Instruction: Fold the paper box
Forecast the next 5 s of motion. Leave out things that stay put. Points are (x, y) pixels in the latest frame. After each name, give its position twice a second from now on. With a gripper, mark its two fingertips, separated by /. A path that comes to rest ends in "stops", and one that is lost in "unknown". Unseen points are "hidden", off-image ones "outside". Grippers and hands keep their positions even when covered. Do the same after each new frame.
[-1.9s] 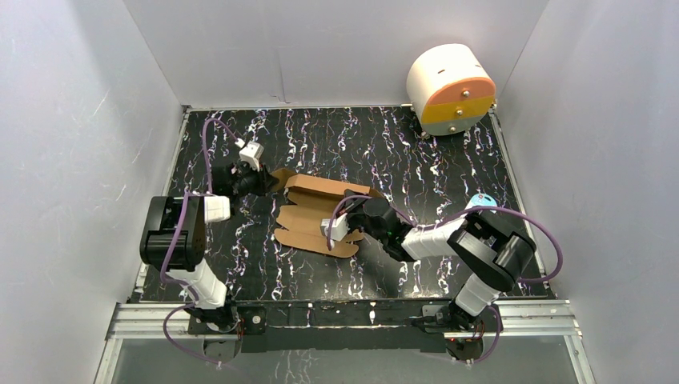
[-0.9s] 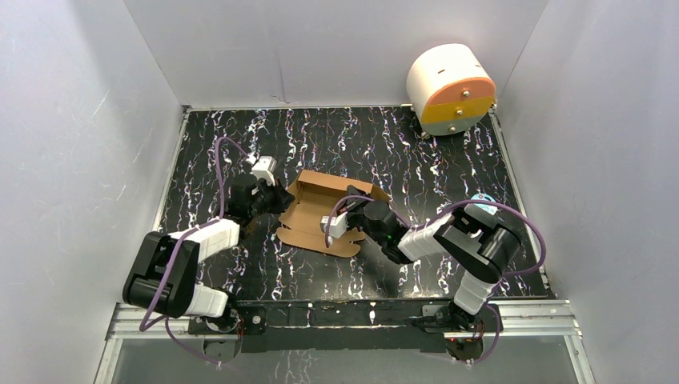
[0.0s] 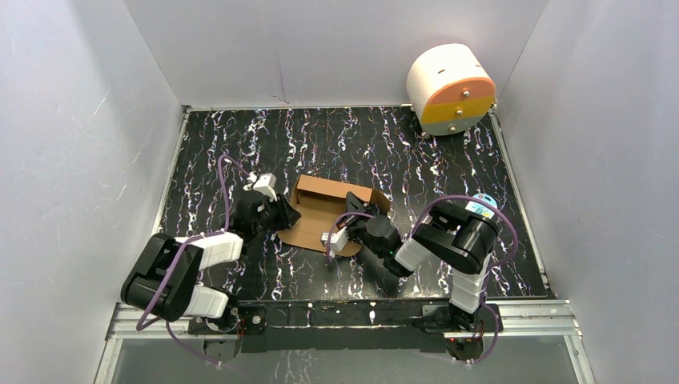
robot's left gripper: (295, 214)/(300, 214) (279, 184)/(284, 183) (265, 194)/(274, 192) (275, 204)/(287, 202) (286, 203)/(298, 203) (290, 200)/(301, 201) (292, 194)/(303, 196) (294, 191)/(302, 191) (294, 186)/(301, 185) (297, 179)/(302, 178) (294, 178)/(299, 176)

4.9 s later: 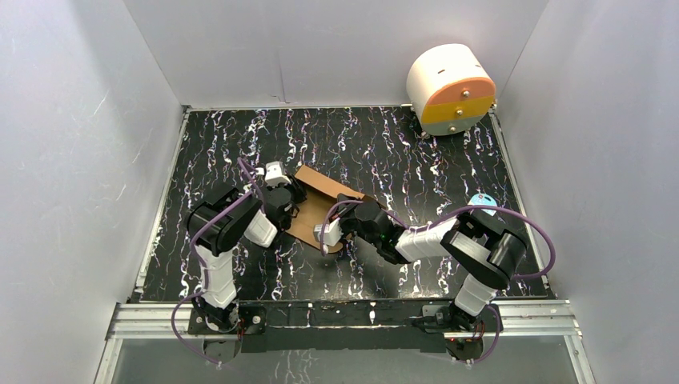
brown cardboard box: (325, 209) (325, 209) (322, 211) (318, 213) (316, 214) (317, 214) (316, 214) (314, 214) (309, 209) (304, 194) (304, 192)
robot's left gripper: (295, 177)/(300, 176) (293, 178)/(299, 176) (282, 187)/(290, 184) (270, 197)/(283, 192) (274, 205)/(293, 198) (309, 216)/(324, 207) (330, 215)/(344, 205) (341, 204)/(351, 196) (340, 204)/(348, 200) (327, 201)/(334, 199) (320, 204)/(330, 202)
robot's right gripper: (338, 197)/(338, 197) (337, 197)/(337, 197) (338, 201)/(336, 194) (344, 208)/(346, 191) (361, 201)/(378, 182) (373, 206)/(389, 197) (370, 207)/(378, 201) (371, 205)/(371, 205) (369, 205)/(369, 205) (366, 208)/(366, 208) (364, 209)/(364, 209)

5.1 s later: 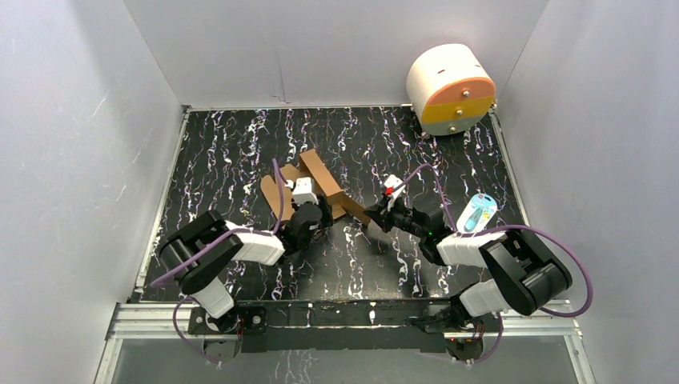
brown cardboard box: (304, 192) (300, 199) (299, 198) (297, 197) (297, 198) (297, 196) (300, 196) (307, 200) (308, 207) stops
robot's left gripper: (318, 206)/(330, 205) (315, 215)/(336, 223) (320, 215)/(341, 225) (314, 208)/(332, 213) (309, 208)/(326, 211) (312, 212)/(328, 213) (315, 209)/(330, 208) (327, 206)/(341, 203) (319, 207)/(333, 205) (313, 219)/(325, 218) (328, 224)/(339, 224)
robot's right gripper: (364, 209)/(364, 209) (362, 210)/(362, 210) (361, 209)/(361, 209) (361, 210)/(361, 210) (360, 209)/(360, 209) (358, 205)/(358, 205) (361, 198)/(361, 198) (351, 198)/(351, 198) (352, 195)/(352, 195) stops

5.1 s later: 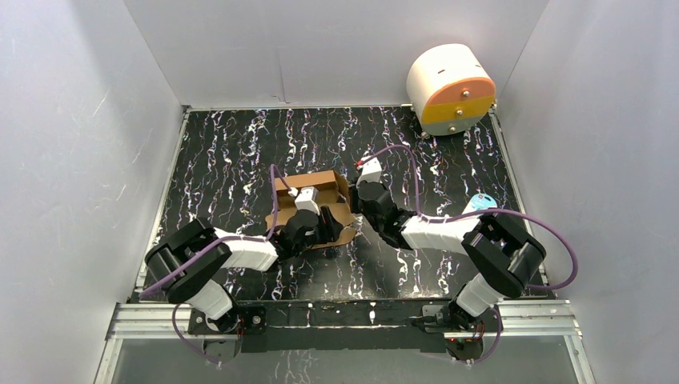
brown cardboard box: (310, 209) (305, 204) (304, 207) (303, 207) (303, 208) (311, 211) (295, 208) (293, 210) (292, 211) (300, 211) (303, 213)
robot's left gripper: (329, 225)/(341, 224) (319, 200)/(335, 200) (254, 168)/(274, 158) (265, 180)/(277, 173) (272, 188)/(277, 184) (277, 199)/(282, 194) (279, 206)/(285, 201) (305, 213)/(314, 210) (314, 221)/(319, 220) (325, 217)/(329, 216) (331, 216)/(335, 215)

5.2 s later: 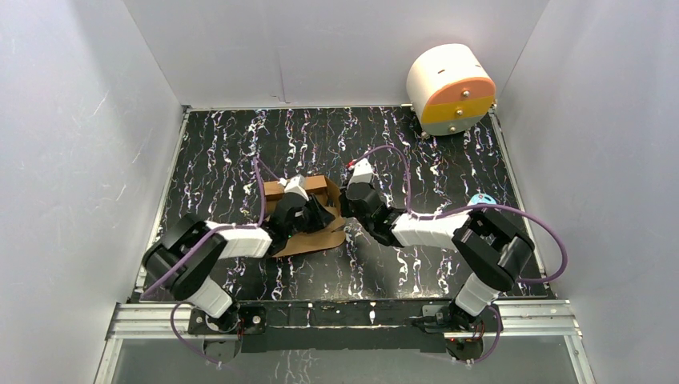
robot's left gripper: (329, 217)/(334, 216) (291, 197)/(296, 195) (252, 195)/(258, 190) (258, 195)/(264, 190) (256, 204)/(260, 200) (268, 205)/(271, 202) (270, 217)/(276, 211) (254, 187)/(270, 177) (279, 181)/(296, 175) (295, 175)/(310, 171) (304, 185)/(317, 182)

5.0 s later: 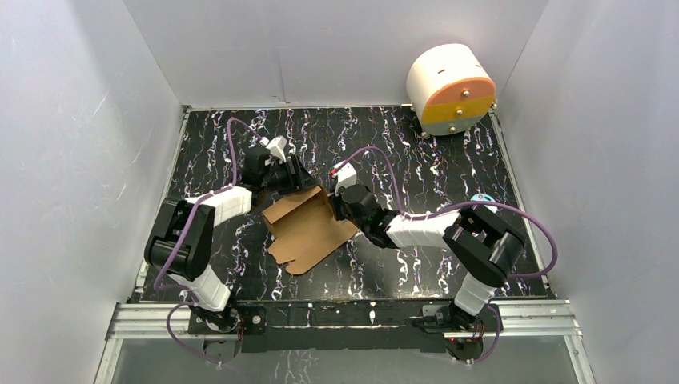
brown cardboard box: (308, 228) (308, 229) (308, 229) (308, 229) (308, 230) (310, 232) (319, 232) (322, 230) (325, 228) stops
robot's left gripper: (305, 185)/(317, 182) (305, 186)/(317, 183) (305, 186)/(317, 183) (306, 186)/(318, 182) (308, 188)/(319, 183) (312, 188)/(320, 185) (312, 189)/(321, 185) (313, 188)/(322, 182) (311, 189)/(323, 183) (292, 181)/(309, 177) (296, 193)/(318, 195)
robot's right gripper: (330, 198)/(330, 198) (330, 199)/(334, 197) (340, 187)/(347, 181) (329, 207)/(336, 198) (323, 206)/(329, 196) (320, 200)/(325, 192) (321, 194)/(323, 191) (324, 189)/(325, 188) (323, 188)/(328, 184) (331, 194)/(349, 180) (356, 195)/(382, 183)

